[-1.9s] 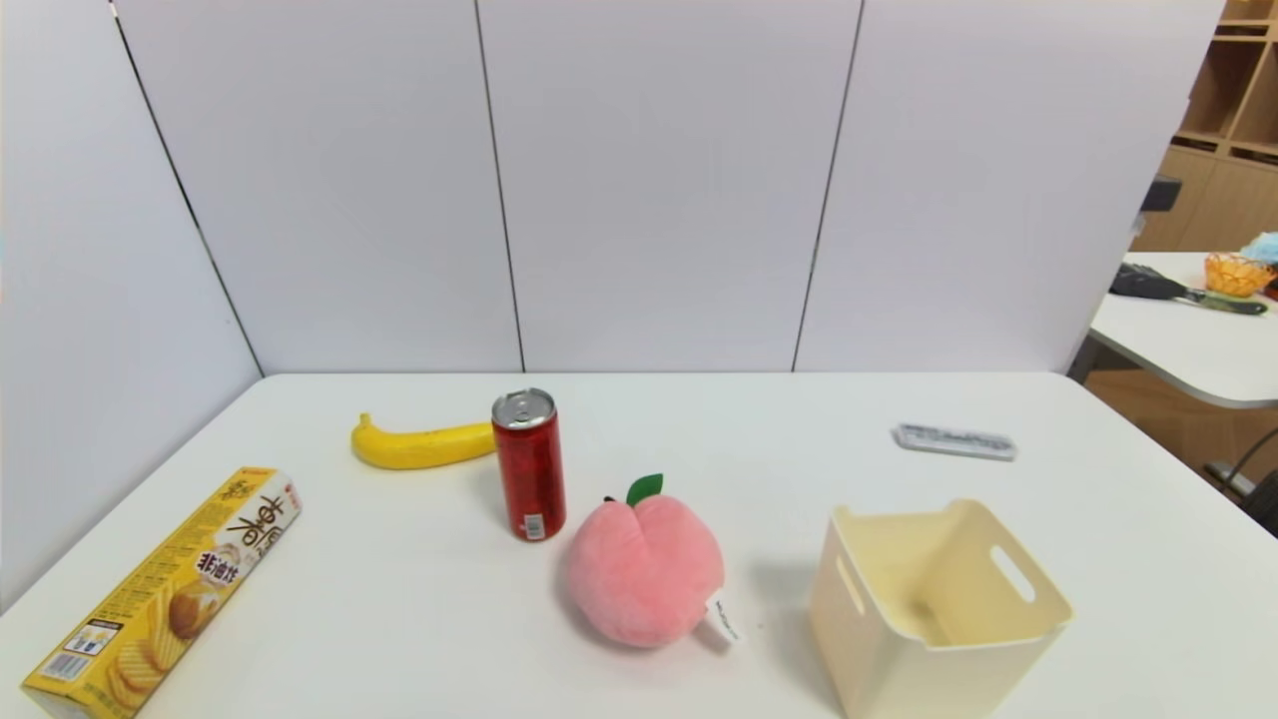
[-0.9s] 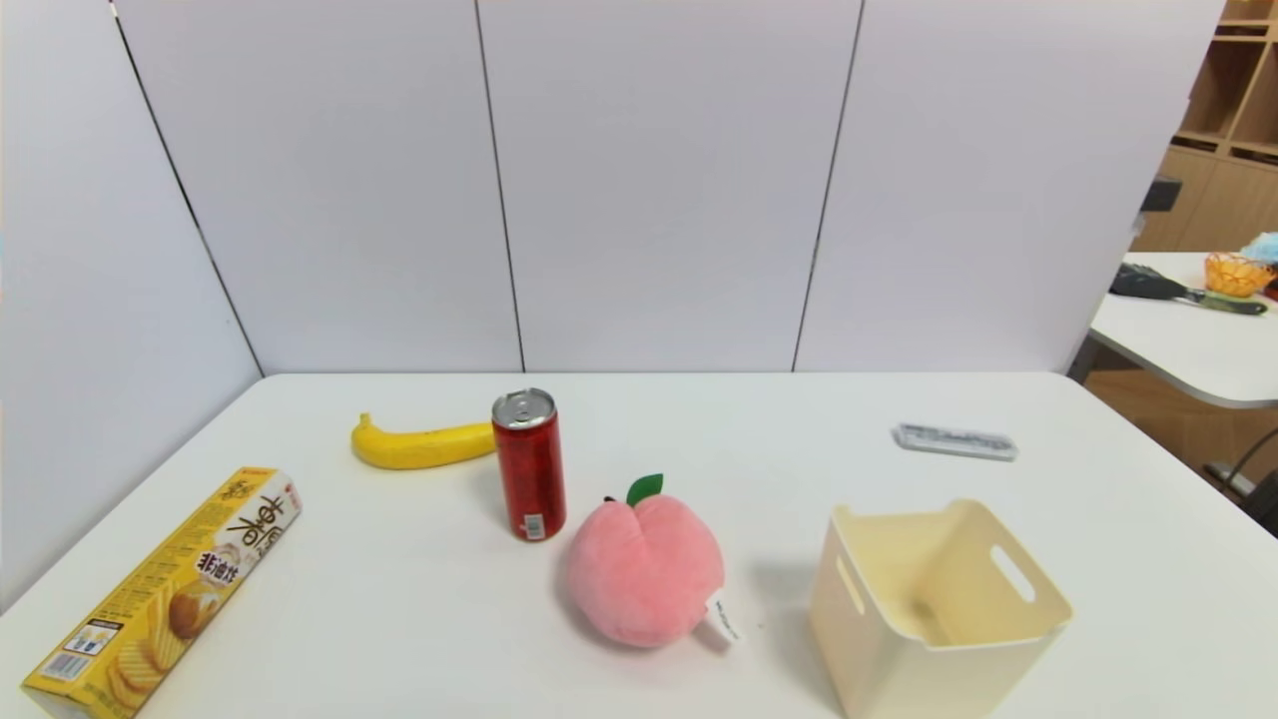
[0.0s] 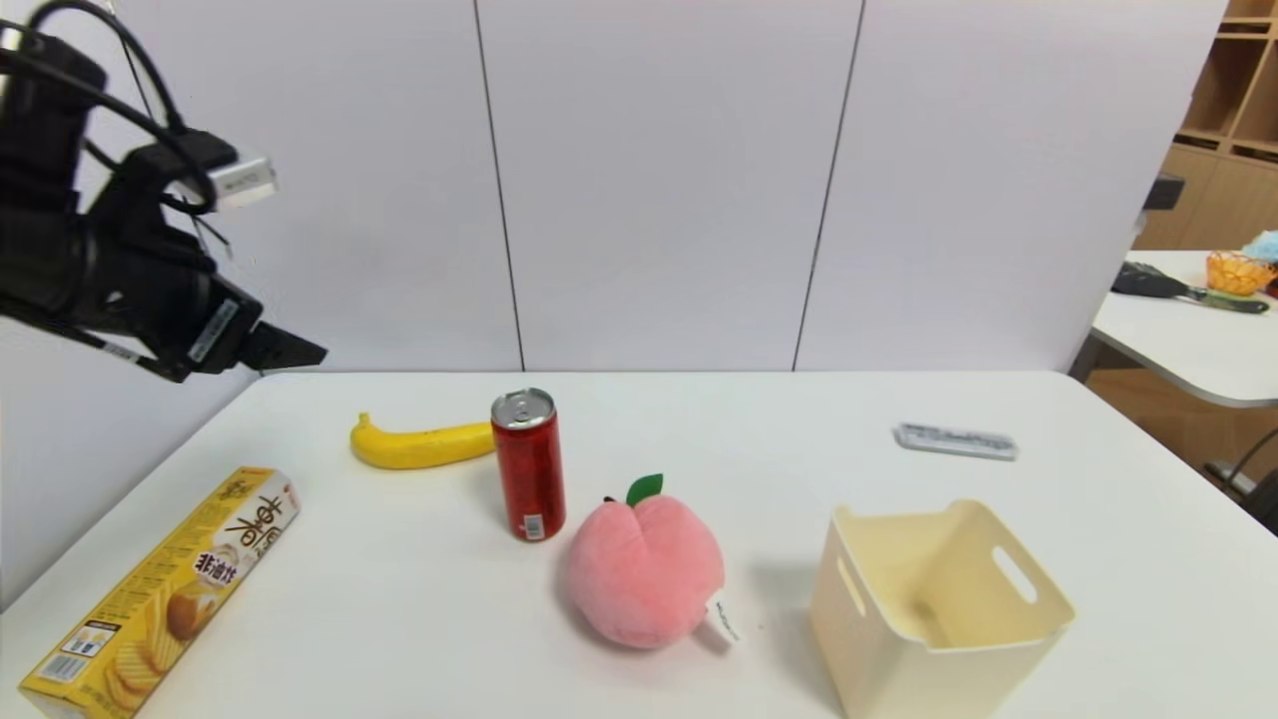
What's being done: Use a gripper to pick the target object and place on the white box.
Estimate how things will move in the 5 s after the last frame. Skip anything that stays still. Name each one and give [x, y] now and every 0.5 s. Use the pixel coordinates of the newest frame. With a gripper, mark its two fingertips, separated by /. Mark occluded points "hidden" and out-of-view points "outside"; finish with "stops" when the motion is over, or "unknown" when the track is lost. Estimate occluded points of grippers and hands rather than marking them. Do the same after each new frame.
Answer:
yellow banana: [427, 443] [427, 443] [427, 443] [427, 443] [427, 443] [427, 443] [427, 443] [424, 446] [425, 428] [435, 379] [445, 331]
robot's left gripper: [207, 291]/[303, 350] [376, 333]/[410, 389] [410, 381]/[431, 429] [419, 409]/[435, 457] [417, 419]/[433, 468] [416, 427]/[432, 474] [419, 431]/[435, 478] [424, 442]/[433, 469] [429, 448]/[433, 461] [414, 401]/[419, 416] [431, 329]/[435, 349]

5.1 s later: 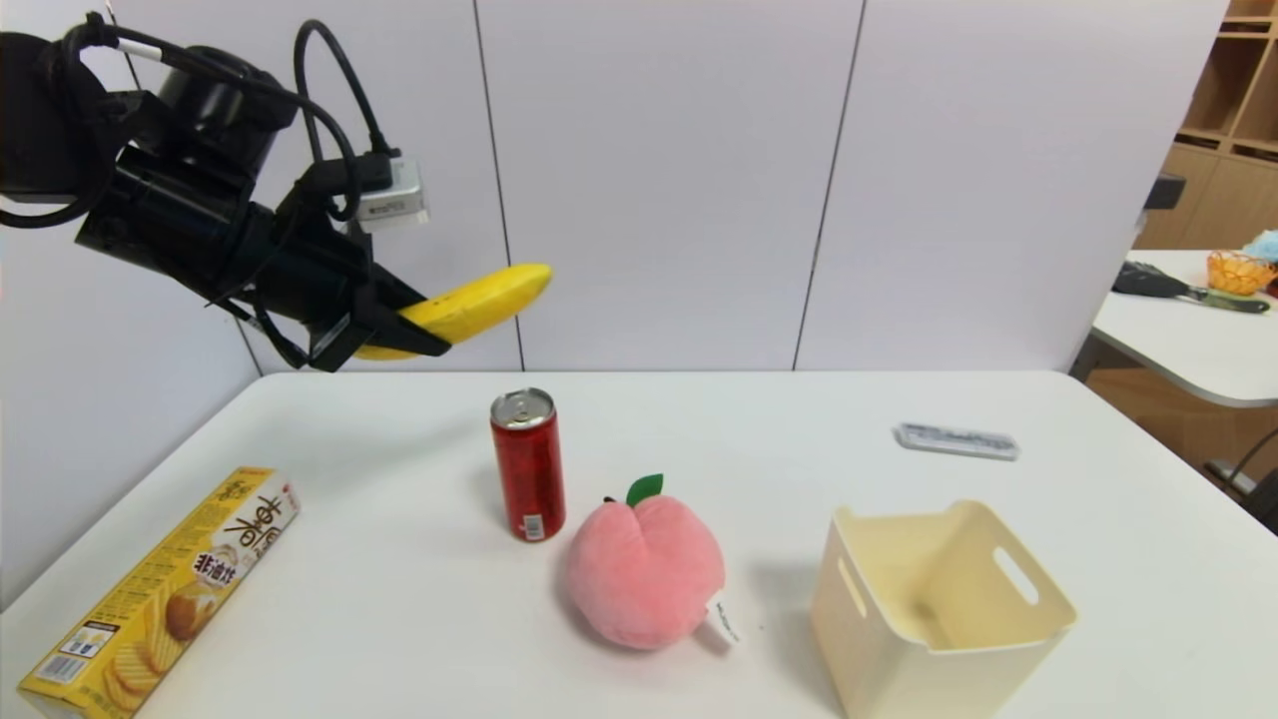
yellow banana: [447, 318] [628, 313] [885, 315] [1092, 368] [1135, 394] [1096, 384] [1072, 389] hidden [1039, 450] [1027, 467] [1015, 484]
robot's left gripper: [447, 318]/[451, 340] [606, 312]/[610, 341] [858, 321]/[875, 356] [1058, 389]/[1090, 431] [1090, 404]/[1125, 444] [1069, 386]/[1108, 420] [1041, 405]/[1085, 432] [1047, 416]/[1096, 441] [1074, 452]/[1126, 477] [1051, 472]/[1101, 495] [1037, 473]/[1086, 494]

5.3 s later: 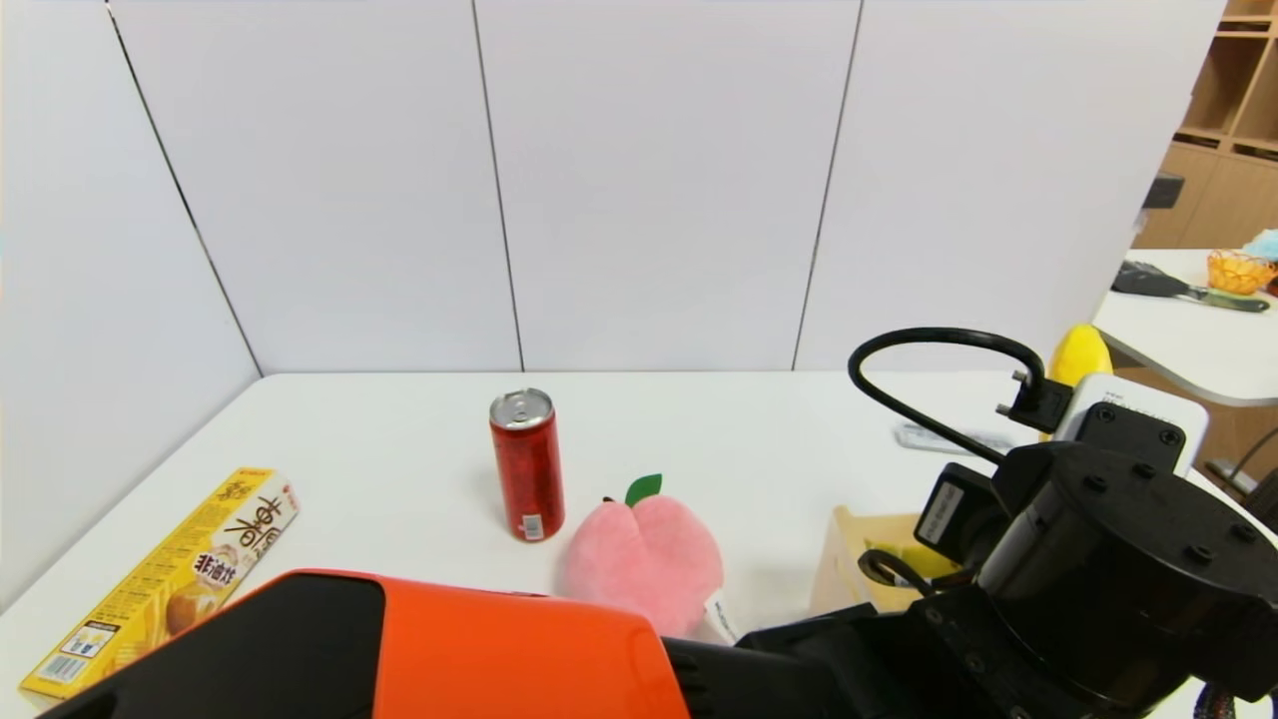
yellow banana: [1008, 493] [994, 482] [990, 601] hidden [994, 603] stops
robot's left gripper: [1038, 471]/[1087, 492] [1021, 463]/[1070, 482] [983, 447]/[1113, 498] [969, 369]/[1148, 441] [763, 269]/[889, 341] [633, 248]/[717, 296] [435, 216]/[523, 263] [151, 274]/[289, 327] outside/[64, 479] outside/[76, 714] outside

